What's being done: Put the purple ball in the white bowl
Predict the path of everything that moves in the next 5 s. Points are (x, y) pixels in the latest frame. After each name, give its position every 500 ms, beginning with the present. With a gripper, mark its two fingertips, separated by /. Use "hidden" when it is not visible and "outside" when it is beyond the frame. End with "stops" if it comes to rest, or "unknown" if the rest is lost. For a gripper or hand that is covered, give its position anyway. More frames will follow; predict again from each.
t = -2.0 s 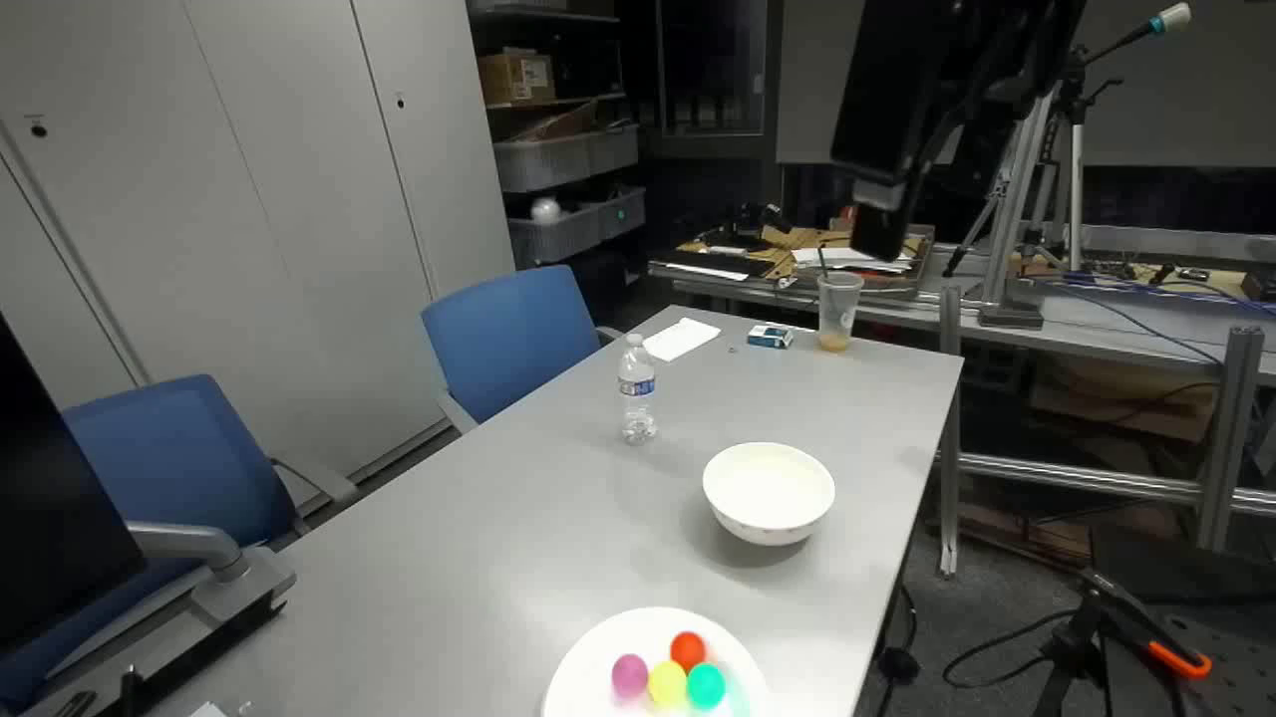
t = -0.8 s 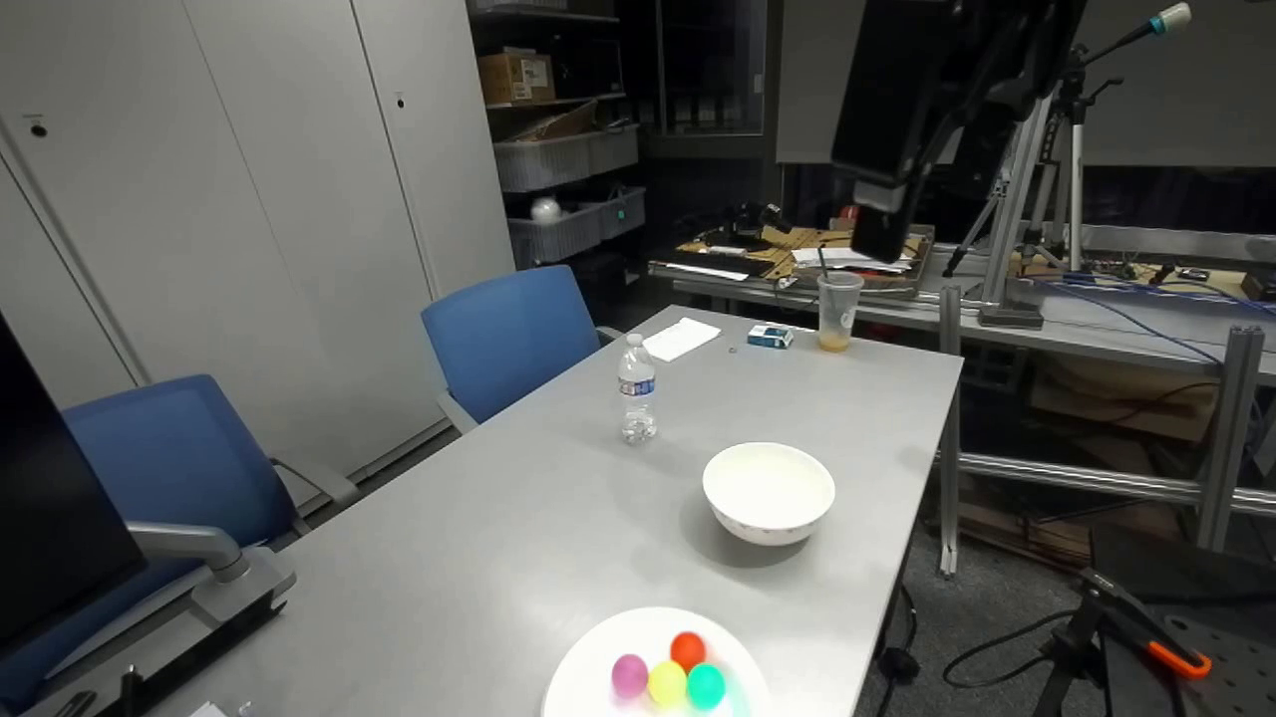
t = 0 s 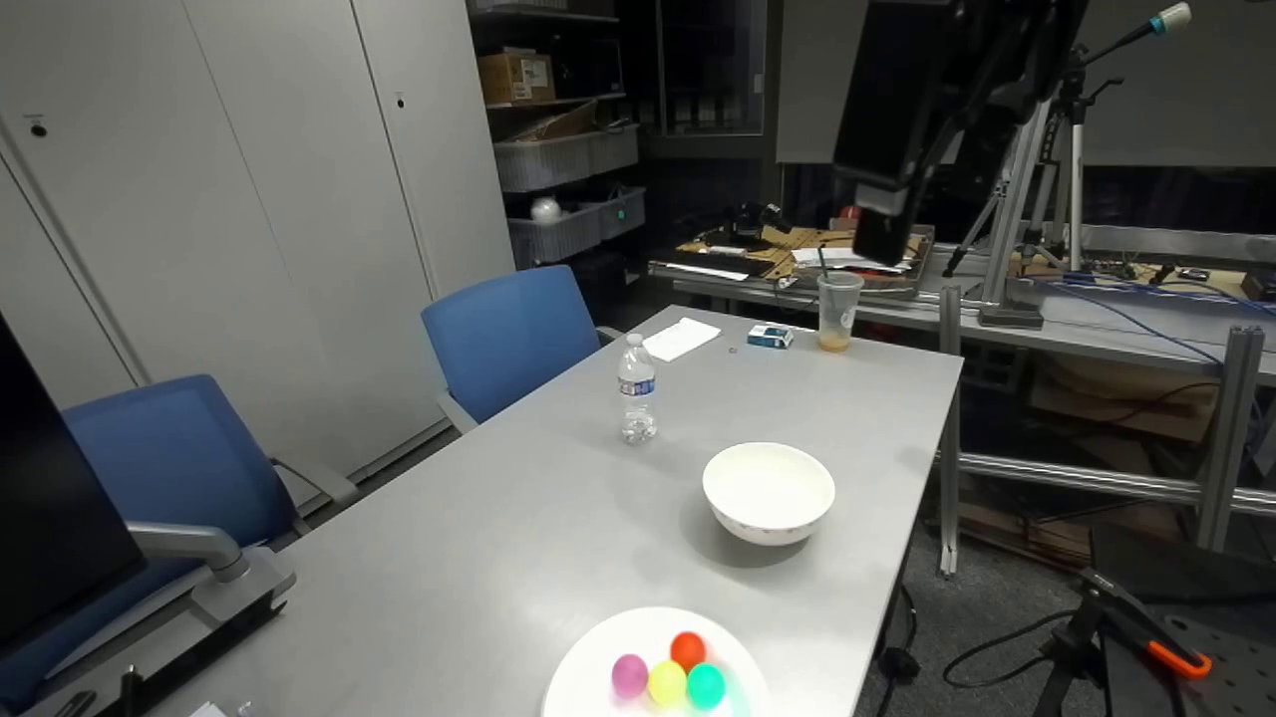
gripper: (963, 188)/(878, 244) (907, 215)/(817, 270) (873, 228)/(782, 283) (807, 318)/(726, 368) (784, 452)/(727, 514) (785, 462)/(729, 525) (772, 471)/(732, 548) (710, 517)/(672, 596) (706, 528)/(671, 608) (722, 579)/(703, 669) (674, 611)/(661, 702)

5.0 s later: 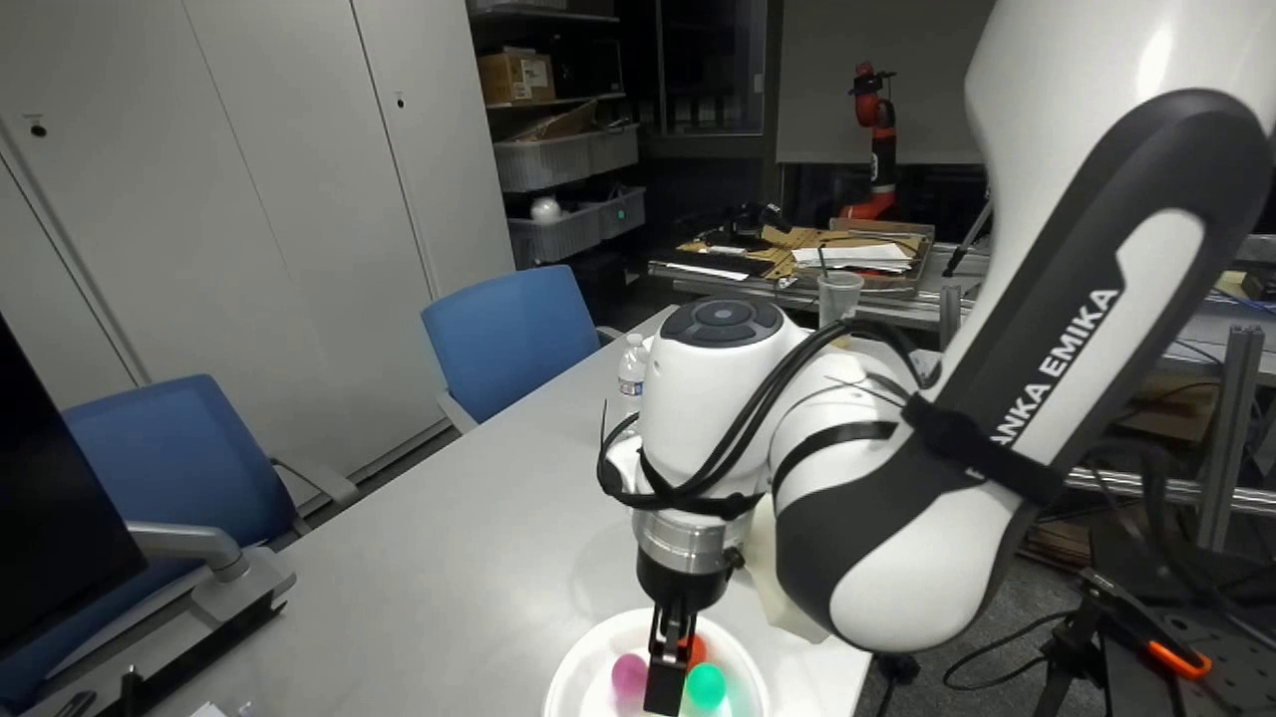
purple ball: (630, 675) (630, 675) (630, 675) (630, 675) (630, 675) (630, 675) (628, 670) (615, 632) (639, 564) (722, 498) (755, 463)
gripper: (674, 611)/(661, 702) (648, 638)/outside (654, 637)/outside (668, 637)/outside (652, 625)/(641, 703) (639, 635)/(627, 711) (630, 658)/(623, 694) (612, 632)/(604, 666) (629, 544)/(620, 572) (727, 489)/(717, 513) (761, 456)/(749, 479)

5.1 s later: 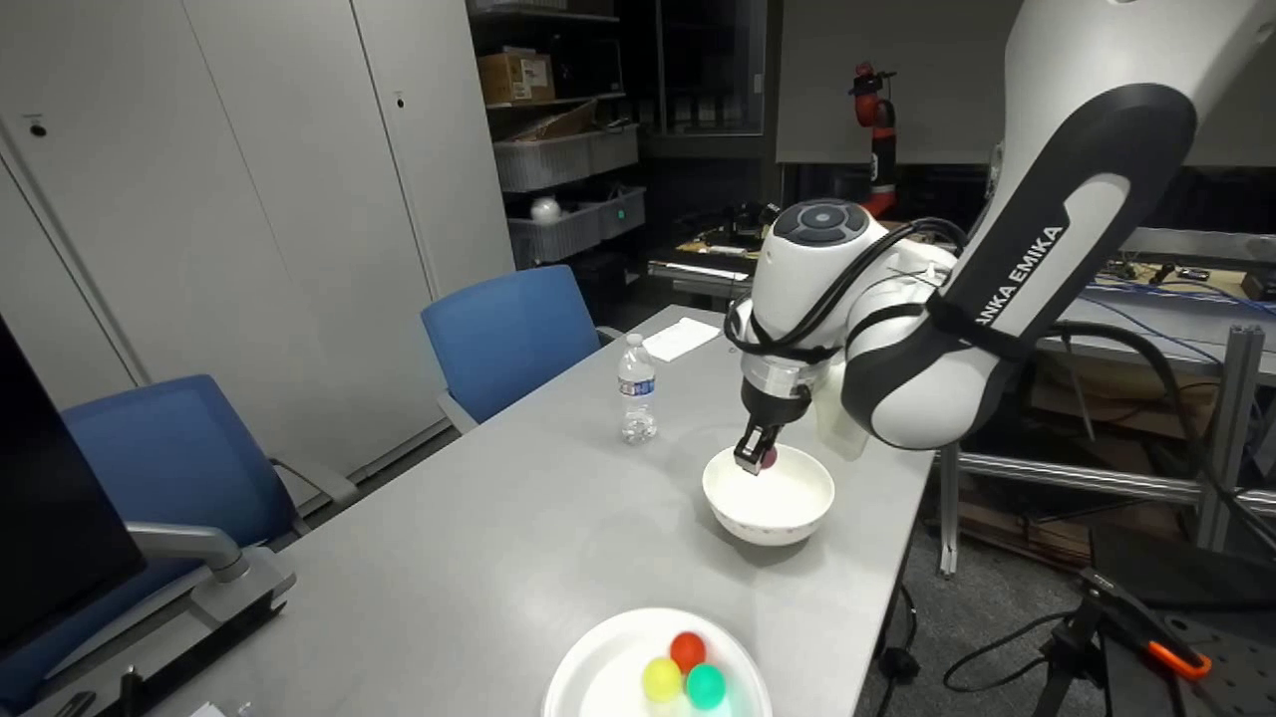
purple ball: (764, 454) (767, 456) (774, 483) (774, 491) (776, 500) (778, 509) (776, 510) (767, 502) stops
gripper: (764, 448)/(751, 470) (766, 425)/(747, 456) (777, 409)/(746, 461) (776, 415)/(745, 468) (753, 410)/(719, 462) (747, 387)/(711, 439) (743, 333)/(704, 381) (734, 323)/(691, 369) (755, 334)/(713, 383) stops

